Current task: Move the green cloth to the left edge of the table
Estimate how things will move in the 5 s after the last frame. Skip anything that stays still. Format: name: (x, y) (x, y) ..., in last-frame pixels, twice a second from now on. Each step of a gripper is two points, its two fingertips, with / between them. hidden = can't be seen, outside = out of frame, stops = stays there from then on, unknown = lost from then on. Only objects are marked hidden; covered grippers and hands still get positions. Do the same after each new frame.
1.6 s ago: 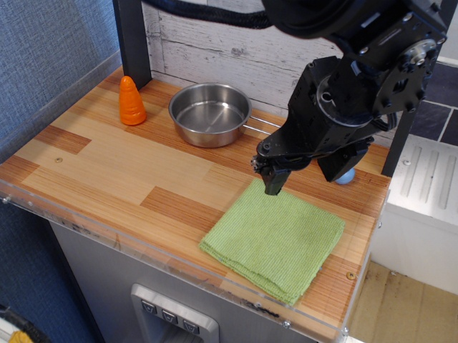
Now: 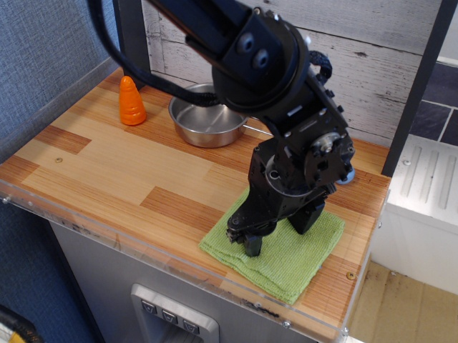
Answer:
green cloth: (273, 239) (232, 230) (192, 220) (151, 210) (117, 196) (84, 182) (68, 175) (59, 171) stops
black robot gripper: (253, 256)/(301, 233) (209, 245)/(257, 223) (165, 234)/(214, 213) (122, 224)/(170, 203) (88, 210)/(135, 190) (58, 195)/(103, 175) (40, 184)/(87, 163) (30, 168)/(79, 146) (34, 135)/(89, 112) (36, 118)/(94, 95) (37, 113)/(95, 90)

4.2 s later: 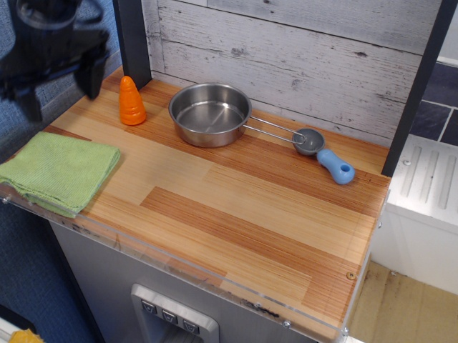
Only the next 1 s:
black robot gripper: (35, 121)/(93, 99) (37, 116)/(95, 93) (38, 111)/(96, 88)

